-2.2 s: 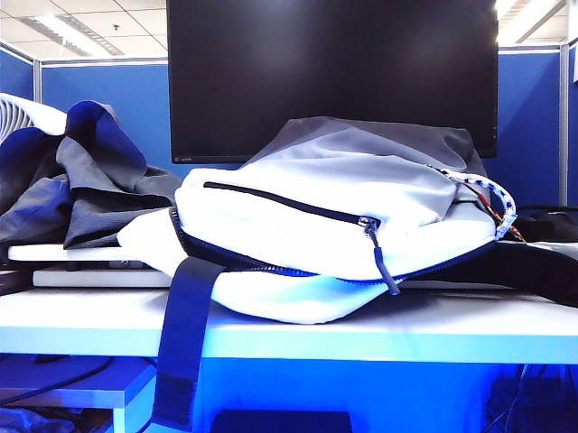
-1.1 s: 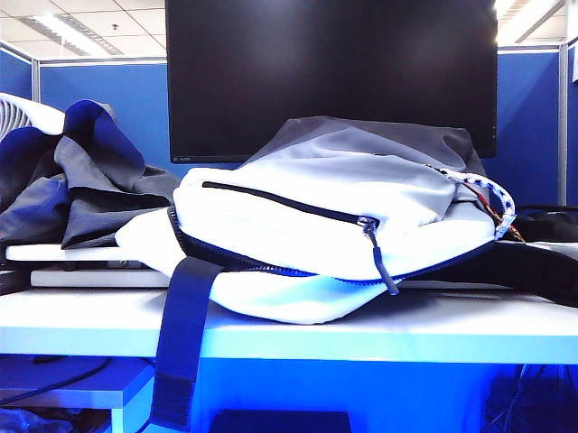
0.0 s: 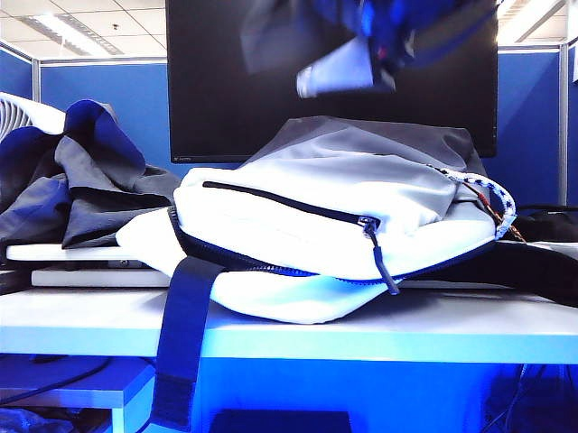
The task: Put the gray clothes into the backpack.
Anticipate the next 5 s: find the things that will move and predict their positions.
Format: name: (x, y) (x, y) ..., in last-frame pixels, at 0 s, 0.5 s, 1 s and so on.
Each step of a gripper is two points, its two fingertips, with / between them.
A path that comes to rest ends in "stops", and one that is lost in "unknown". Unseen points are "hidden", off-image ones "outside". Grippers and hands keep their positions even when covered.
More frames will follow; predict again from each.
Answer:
white and gray backpack: (325, 219) (325, 219) (323, 210) (311, 178) (301, 176) (299, 177) (300, 178) (304, 175) stops
gray clothes: (81, 182) (81, 182) (81, 182) (81, 182) (81, 182) (82, 184) (84, 192) (85, 181) (87, 104) (117, 73) (189, 127)
left gripper: outside outside outside outside outside (102, 135)/(110, 169) (106, 180)/(120, 192) (110, 157)/(117, 163) outside outside outside
right gripper: (301, 94)/(299, 78) (263, 222)/(265, 201) (288, 211)/(292, 186) (308, 34)/(313, 27) (298, 21)/(304, 13) (295, 37)/(301, 29) (298, 40)/(303, 32) (308, 28)/(314, 20) (323, 20)/(328, 12) (328, 16)/(334, 8) (323, 16)/(330, 7)

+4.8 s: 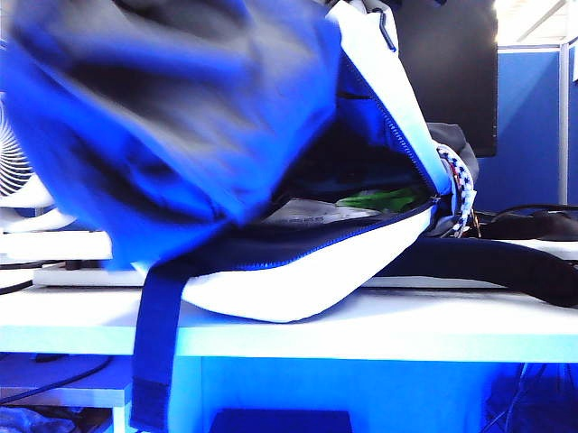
white and gray backpack: (305, 174) (299, 171) (295, 169) (296, 170) (297, 171) (297, 171) (297, 172) (278, 185) (277, 209) (276, 222) (276, 222)
gray clothes: (172, 113) (225, 157) (245, 158) (251, 152) (252, 151) (251, 153) (250, 154) (208, 167) (187, 221) (176, 251) (176, 251)
left gripper: outside (253, 77)/(256, 85) (296, 90)/(298, 98) (303, 67)/(305, 77) (274, 49)/(273, 57) (226, 40)/(219, 43) outside outside outside outside outside

